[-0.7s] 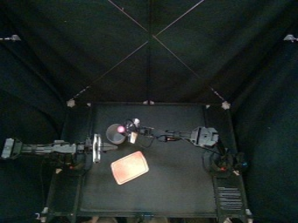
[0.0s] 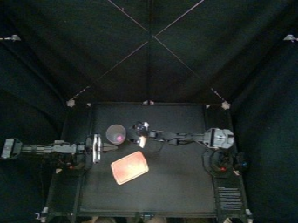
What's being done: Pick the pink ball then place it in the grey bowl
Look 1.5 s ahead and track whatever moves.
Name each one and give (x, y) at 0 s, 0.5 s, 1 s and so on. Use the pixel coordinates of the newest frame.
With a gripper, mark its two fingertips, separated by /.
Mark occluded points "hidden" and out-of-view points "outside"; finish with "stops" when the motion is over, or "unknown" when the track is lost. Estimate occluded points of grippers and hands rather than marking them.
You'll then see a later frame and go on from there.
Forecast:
right gripper: (129, 128)/(127, 141) (154, 140)/(154, 153) (168, 141)/(168, 153) (170, 142)/(169, 153)

